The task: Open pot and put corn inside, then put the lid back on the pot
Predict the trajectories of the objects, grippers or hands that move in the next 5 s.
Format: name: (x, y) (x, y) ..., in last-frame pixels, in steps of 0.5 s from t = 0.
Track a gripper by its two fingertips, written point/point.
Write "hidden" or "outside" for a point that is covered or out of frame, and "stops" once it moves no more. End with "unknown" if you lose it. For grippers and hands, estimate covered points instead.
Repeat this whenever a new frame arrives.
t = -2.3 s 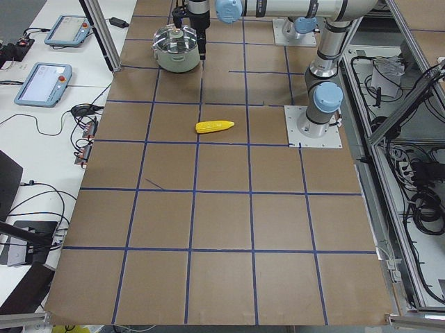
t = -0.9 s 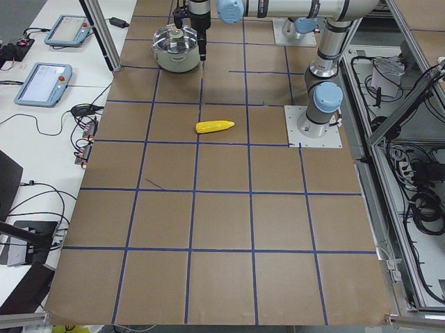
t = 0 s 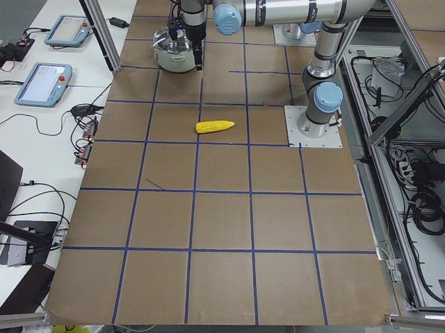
yellow corn cob: (213, 126) (213, 126) (213, 126) (213, 126) (213, 126) (213, 126) (213, 126) (213, 126) (212, 125) (209, 110) (207, 90)
glass pot lid: (175, 38) (175, 38) (175, 38) (175, 38) (175, 38) (174, 29) (172, 17) hidden hidden hidden hidden
robot's left gripper: (199, 73)/(198, 59) (198, 102)/(197, 87) (200, 116)/(195, 101) (202, 123)/(196, 109) (206, 126)/(200, 114) (209, 130)/(204, 118) (208, 136)/(204, 123) (205, 135)/(202, 125) (203, 131)/(201, 126) (199, 121)/(197, 117) (196, 93)/(195, 91)
robot's right gripper: (183, 25)/(180, 16) (175, 34)/(173, 25) (177, 40)/(174, 31) (177, 40)/(175, 31) (178, 39)/(175, 32) (179, 38)/(177, 33) (175, 23)/(173, 18) outside outside stops

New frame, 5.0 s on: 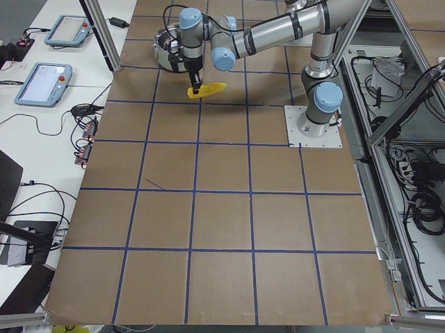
yellow corn cob: (207, 90) (200, 60) (193, 37) (183, 31) (181, 35) (179, 41) (179, 45) stops
robot's left gripper: (196, 93)/(195, 91) (193, 60)/(191, 57) (183, 39)/(182, 36) (173, 35)/(171, 32) (169, 40)/(168, 37) (169, 45)/(164, 35) (167, 47)/(161, 34) (162, 62)/(158, 47) (175, 78)/(171, 64) (191, 77)/(188, 63) (199, 76)/(197, 62)

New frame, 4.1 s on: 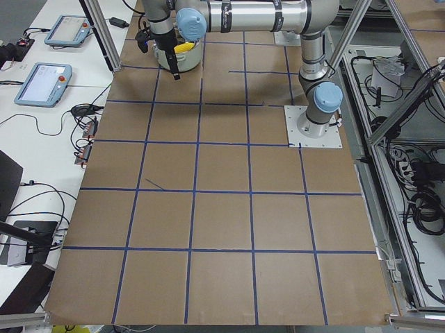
glass pot lid: hidden hidden hidden hidden hidden hidden hidden hidden (167, 8) (170, 27) (172, 32)
robot's left gripper: (179, 80)/(175, 66) (195, 77)/(192, 63) (200, 76)/(197, 63) (200, 72)/(198, 58) (198, 71)/(196, 57) (199, 65)/(197, 51) stops
robot's right gripper: outside outside outside outside outside outside outside outside (168, 7)/(167, 1) (172, 27)/(171, 21) (176, 31)/(175, 26)

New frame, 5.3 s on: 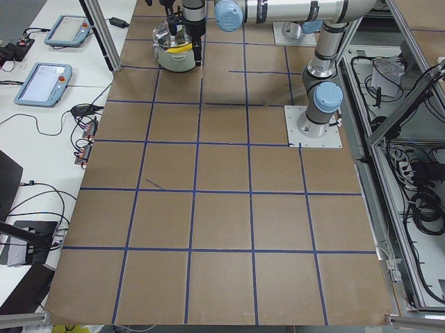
robot's right gripper: (176, 33)/(176, 28) (176, 36)/(176, 31) (176, 36)/(175, 32) (176, 35)/(175, 31) (177, 36)/(176, 31) (178, 36)/(177, 32) (178, 36)/(177, 31) (177, 36)/(176, 28) (167, 28)/(167, 20) (179, 13)/(178, 5) outside

